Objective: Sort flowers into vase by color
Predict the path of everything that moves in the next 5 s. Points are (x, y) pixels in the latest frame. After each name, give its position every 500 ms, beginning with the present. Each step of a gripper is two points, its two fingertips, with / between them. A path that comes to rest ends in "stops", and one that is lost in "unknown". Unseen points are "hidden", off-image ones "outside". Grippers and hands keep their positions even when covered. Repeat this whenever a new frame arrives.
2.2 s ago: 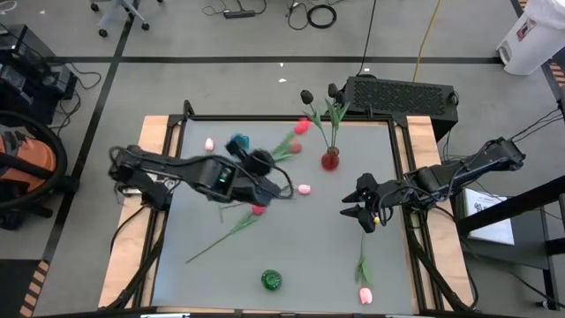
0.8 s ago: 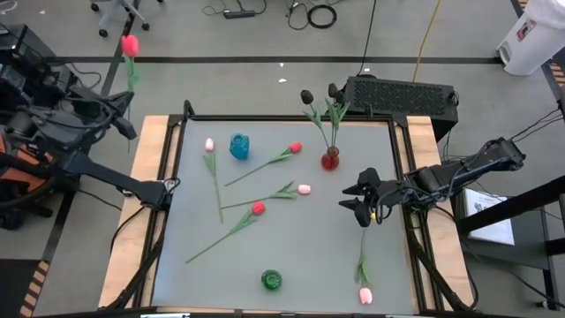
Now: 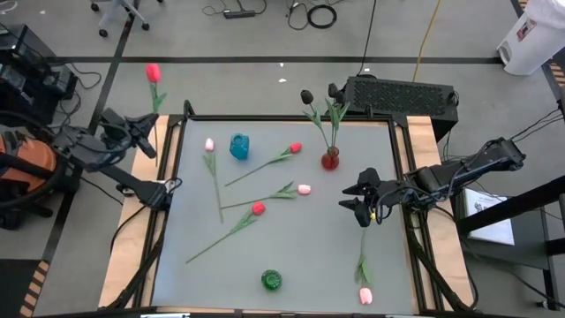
red tulip: (155, 110) (164, 117) (177, 125) (197, 130) (226, 112) (235, 91) (242, 84) (246, 86) (248, 88) (247, 91) (247, 93)
robot's left gripper: (160, 114)/(160, 114) (169, 121)/(169, 121) (182, 131)/(182, 131) (199, 135)/(199, 135) (228, 118)/(228, 118) (237, 94)/(237, 94) (243, 86)/(243, 86) (248, 91)/(248, 91) (249, 93)/(249, 93) (247, 96)/(247, 96) (247, 98)/(247, 98)

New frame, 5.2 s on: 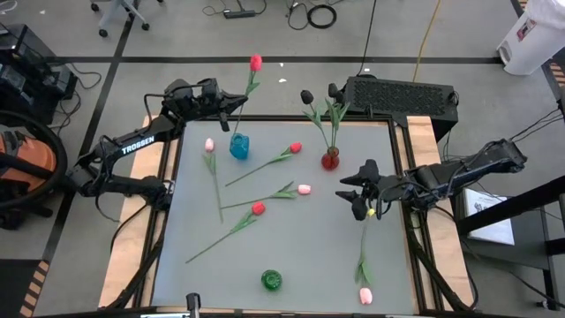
red tulip: (246, 95) (249, 94) (252, 94) (252, 95) (253, 98) (252, 103) (247, 110) (243, 117) stops
robot's left gripper: (247, 98)/(247, 98) (251, 100)/(251, 100) (253, 98)/(253, 98) (252, 99)/(252, 99) (251, 100)/(252, 102) (252, 107)/(253, 109) (251, 117)/(251, 118) (243, 125)/(243, 126) (234, 134)/(237, 138) (220, 151)/(224, 154) (230, 166)/(234, 170)

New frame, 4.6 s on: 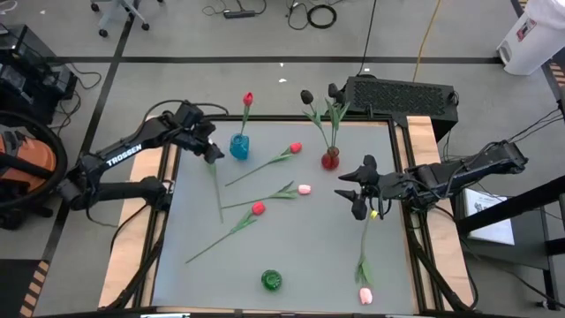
red tulip: (230, 232) (230, 232) (230, 232) (230, 232) (229, 233) (228, 234) (228, 233) (233, 231) (236, 209) (237, 174) (204, 136)
robot's left gripper: (219, 153)/(223, 157) (234, 166)/(238, 171) (241, 197)/(244, 203) (236, 220)/(240, 226) (234, 223)/(239, 229) (235, 224)/(240, 230) (236, 224)/(238, 227) (242, 225)/(242, 225) (251, 211)/(251, 212) (241, 170)/(241, 170) (208, 132)/(208, 132)

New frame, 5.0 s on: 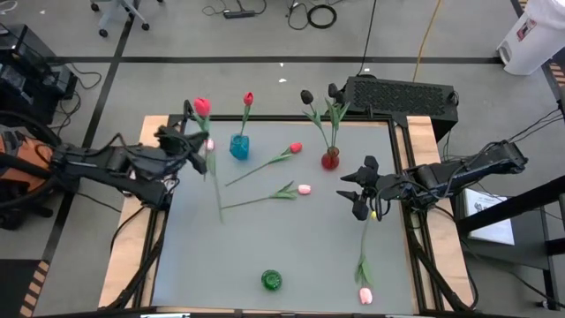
red tulip: (204, 136) (187, 120) (205, 125) (202, 106) (215, 100) (224, 99) (228, 103) (233, 111) (240, 121) stops
robot's left gripper: (208, 132)/(208, 132) (191, 117)/(192, 118) (208, 122)/(208, 122) (205, 103)/(205, 103) (217, 96)/(218, 96) (227, 97)/(227, 97) (231, 101)/(231, 101) (232, 107)/(236, 111) (233, 121)/(236, 125) (245, 142)/(247, 147) (261, 159)/(263, 164)

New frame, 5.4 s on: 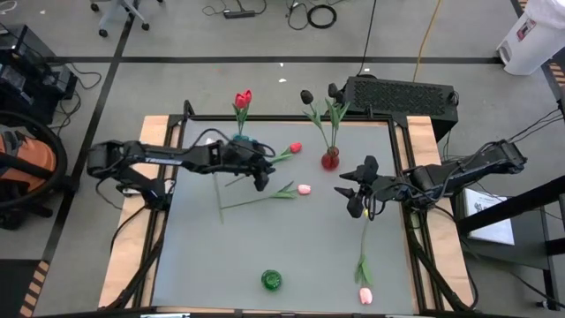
robot's left gripper: (272, 165)/(275, 170) (273, 161)/(276, 166) (273, 161)/(277, 166) (271, 158)/(275, 162) (267, 163)/(270, 168) (271, 159)/(274, 164) (272, 161)/(274, 164) (273, 166)/(273, 166) (277, 170)/(278, 171) (280, 162)/(284, 170) (275, 152)/(280, 160)

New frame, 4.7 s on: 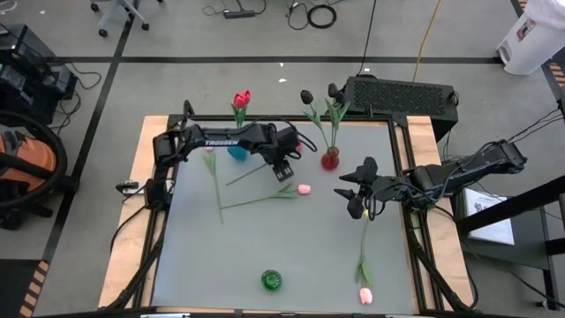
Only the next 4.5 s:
red tulip: (267, 163) (267, 163) (267, 163) (267, 163) (267, 164) (267, 166) (268, 170) (270, 176) stops
robot's left gripper: (278, 158)/(282, 166) (274, 154)/(279, 161) (270, 158)/(275, 165) (268, 158)/(273, 165) (265, 159)/(270, 166) (265, 162)/(268, 166) (268, 169)/(269, 172) (269, 176)/(269, 176) stops

